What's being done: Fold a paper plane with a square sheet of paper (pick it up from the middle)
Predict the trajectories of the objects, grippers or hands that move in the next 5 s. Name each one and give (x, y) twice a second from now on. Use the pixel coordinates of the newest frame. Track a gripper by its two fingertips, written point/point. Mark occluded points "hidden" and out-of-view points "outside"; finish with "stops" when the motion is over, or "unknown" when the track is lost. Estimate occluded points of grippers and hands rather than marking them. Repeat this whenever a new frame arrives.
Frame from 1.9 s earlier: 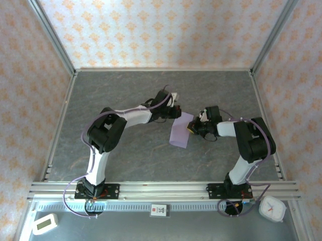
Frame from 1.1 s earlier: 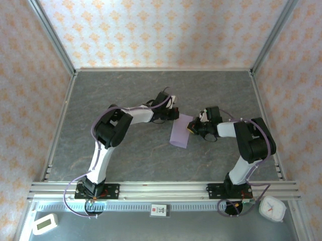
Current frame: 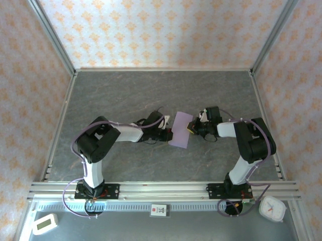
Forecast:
robot's left gripper: (172, 137)/(173, 137) (174, 133)/(174, 133) (173, 138)/(173, 138) (171, 142)/(171, 142) (171, 142)/(171, 142) (171, 142)/(171, 142) (172, 141)/(172, 141) (171, 139)/(172, 139) (172, 140)/(172, 140) (174, 140)/(174, 140) (179, 106)/(179, 105)
robot's right gripper: (187, 129)/(187, 129) (187, 129)/(188, 129) (187, 129)/(188, 129) (187, 128)/(187, 128) (179, 128)/(179, 128) (172, 131)/(172, 131) (170, 127)/(170, 127) (169, 117)/(169, 118) (170, 108)/(170, 108) (174, 99)/(174, 99) (186, 119)/(186, 119)

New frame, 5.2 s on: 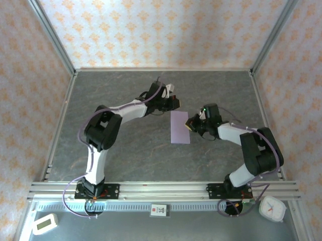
robot's left gripper: (180, 104)/(180, 104) (175, 109)/(175, 109) (174, 112)/(174, 112) (172, 112)/(172, 112) (173, 113)/(173, 113) (174, 114)/(174, 114) (175, 115)/(175, 115) (175, 115)/(175, 115) (172, 114)/(174, 114) (173, 118)/(173, 118) (174, 121)/(174, 121)
robot's right gripper: (186, 124)/(186, 124) (179, 126)/(179, 126) (174, 119)/(174, 120) (169, 118)/(169, 118) (169, 124)/(169, 124) (172, 130)/(172, 130) (172, 139)/(173, 139) (176, 152)/(177, 152) (174, 137)/(174, 137) (173, 140)/(173, 140) (173, 140)/(173, 140)

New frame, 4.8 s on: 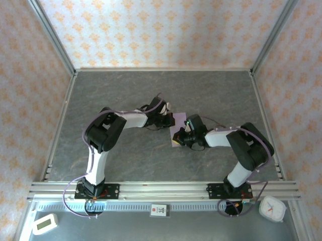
robot's left gripper: (174, 124)/(175, 124) (172, 110)/(172, 110) (168, 104)/(168, 103) (178, 119)/(178, 119) (176, 123)/(176, 123) stops
robot's right gripper: (173, 140)/(173, 140) (173, 140)/(173, 140) (172, 131)/(172, 131) (191, 135)/(193, 136) (191, 138)/(195, 141) (189, 139)/(192, 142) (186, 136)/(188, 138) (189, 140)/(192, 142) (189, 140)/(191, 142) (179, 129)/(183, 133) (180, 132)/(187, 138)

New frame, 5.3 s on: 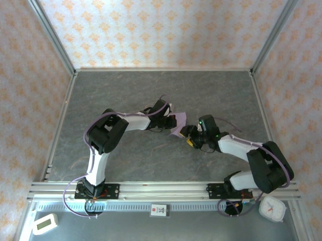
robot's left gripper: (175, 124)/(176, 124) (176, 124)/(176, 124) (181, 127)/(181, 127) (185, 127)/(185, 127) (182, 125)/(182, 125) (179, 124)/(179, 124) (173, 134)/(173, 134) stops
robot's right gripper: (181, 133)/(187, 140) (181, 134)/(187, 141) (181, 140)/(187, 145) (182, 141)/(187, 146) (182, 141)/(187, 146) (185, 140)/(189, 143) (183, 142)/(187, 145) (180, 140)/(184, 144) (179, 137)/(183, 140) (180, 143)/(184, 147) (176, 138)/(180, 142)

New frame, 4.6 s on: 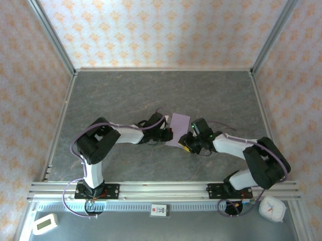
robot's right gripper: (180, 143)/(184, 147) (175, 137)/(180, 140) (176, 135)/(181, 140) (177, 132)/(183, 137) (178, 131)/(182, 134) (178, 135)/(182, 138) (181, 137)/(187, 142) (179, 140)/(184, 146) (175, 134)/(180, 139) (174, 133)/(180, 138) (175, 131)/(179, 134)

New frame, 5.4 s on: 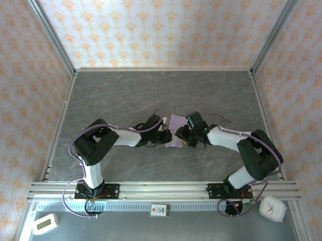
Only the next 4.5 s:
robot's left gripper: (172, 138)/(172, 138) (172, 138)/(172, 138) (172, 138)/(172, 138) (171, 138)/(172, 138) (171, 139)/(171, 139) (171, 139)/(171, 139) (171, 139)/(171, 139) (171, 139)/(171, 139) (170, 139)/(170, 139) (164, 134)/(172, 135)

